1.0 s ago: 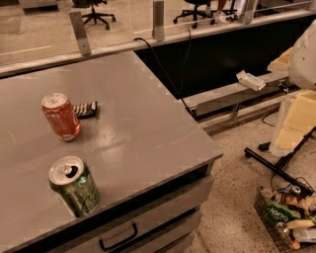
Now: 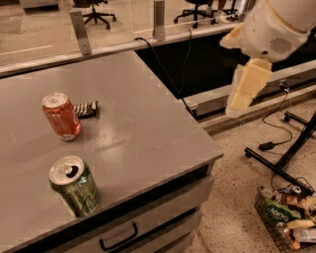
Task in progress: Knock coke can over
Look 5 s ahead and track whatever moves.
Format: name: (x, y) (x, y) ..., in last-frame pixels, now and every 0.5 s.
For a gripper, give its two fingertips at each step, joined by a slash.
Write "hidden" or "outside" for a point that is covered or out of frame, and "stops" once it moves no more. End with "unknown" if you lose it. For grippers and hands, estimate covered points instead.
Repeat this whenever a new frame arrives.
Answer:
robot gripper: (232, 115)/(221, 43) (190, 97)/(179, 35) (153, 96)/(142, 41) (144, 99)/(131, 42) (120, 106)/(101, 47) (98, 117)/(67, 54) (89, 120)/(54, 56) (80, 125)/(54, 62) (71, 132)/(59, 72) (66, 137)/(63, 80) (57, 133)/(59, 90)

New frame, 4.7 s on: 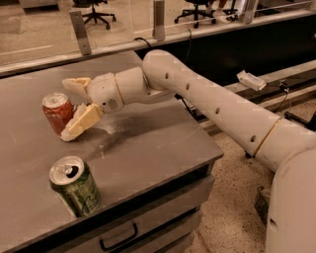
red coke can: (62, 117) (62, 117) (63, 116) (66, 112) (75, 102) (84, 92) (100, 90) (110, 94) (115, 98) (120, 104) (124, 108)
robot gripper: (64, 137)/(63, 82) (53, 130)/(57, 94) (50, 125)/(55, 99) (53, 120)/(57, 97) (63, 111)/(65, 89) (72, 102)/(73, 80) (89, 103)/(89, 81) (99, 107)/(99, 85) (105, 111)/(105, 89) (111, 117)/(111, 94) (117, 122)/(117, 99)

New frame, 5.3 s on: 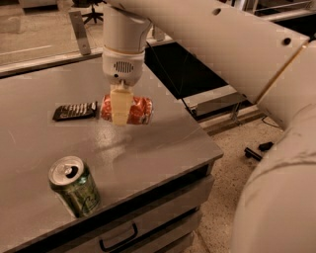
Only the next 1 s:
red coke can: (127, 110) (128, 112) (127, 117)
robot gripper: (119, 124)/(119, 101) (121, 127)/(121, 103) (121, 132)/(121, 108)

